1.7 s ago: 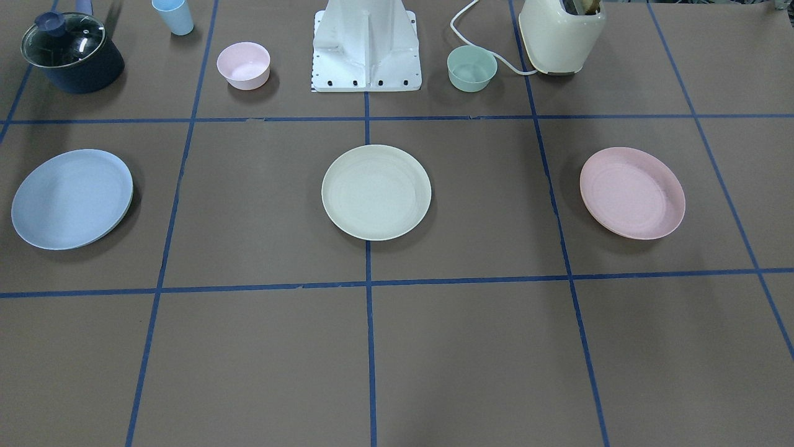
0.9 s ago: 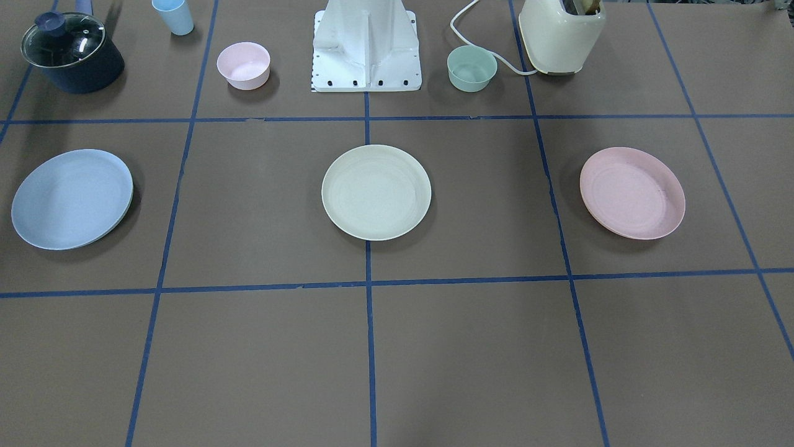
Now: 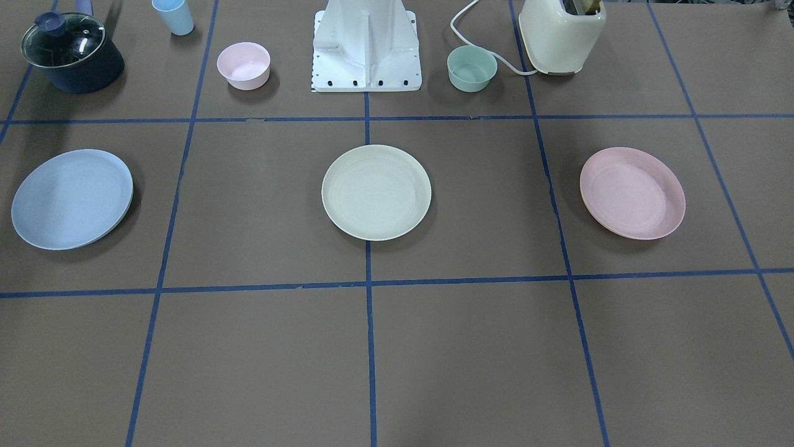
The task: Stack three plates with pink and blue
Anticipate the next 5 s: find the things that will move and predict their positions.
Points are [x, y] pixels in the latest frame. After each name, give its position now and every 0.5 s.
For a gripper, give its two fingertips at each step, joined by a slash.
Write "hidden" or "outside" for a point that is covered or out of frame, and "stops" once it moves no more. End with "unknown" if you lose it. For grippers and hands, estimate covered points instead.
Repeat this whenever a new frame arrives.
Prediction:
pink plate: [633, 192] [633, 192] [629, 192] [626, 191] [585, 188] [518, 182] [450, 177] [416, 179] [396, 184] [376, 189] [373, 190]
robot's left gripper: outside [749, 212]/[705, 194] [701, 208]/[663, 198] [682, 209]/[663, 204] [657, 196]/[654, 195] [626, 190]/[624, 190] [525, 187]/[524, 187] [439, 184]/[437, 183] [434, 188]/[420, 185] [518, 196]/[476, 178] [559, 187]/[516, 167]
robot's right gripper: outside outside outside outside outside outside outside outside outside outside [28, 210]/outside

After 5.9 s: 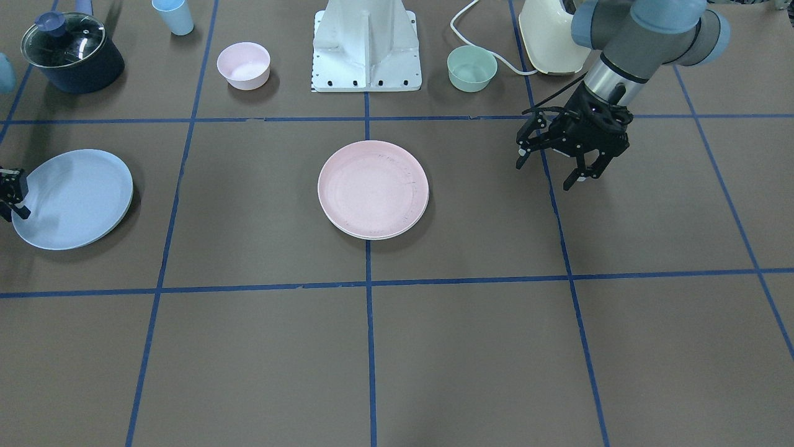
blue plate: [72, 199] [147, 215] [222, 231] [286, 231] [334, 208] [375, 187] stops
robot's left gripper: [561, 187]/[518, 168] [581, 192]/[537, 171] [742, 206]/[684, 183] outside outside outside outside outside outside stops
robot's right gripper: [37, 214]/[32, 215] [61, 216]/[59, 216] [131, 242]/[129, 242] [269, 227]/[267, 227] [326, 182]/[324, 183] [330, 185]/[301, 188] [230, 212]/[177, 219] [36, 216]/outside outside outside outside

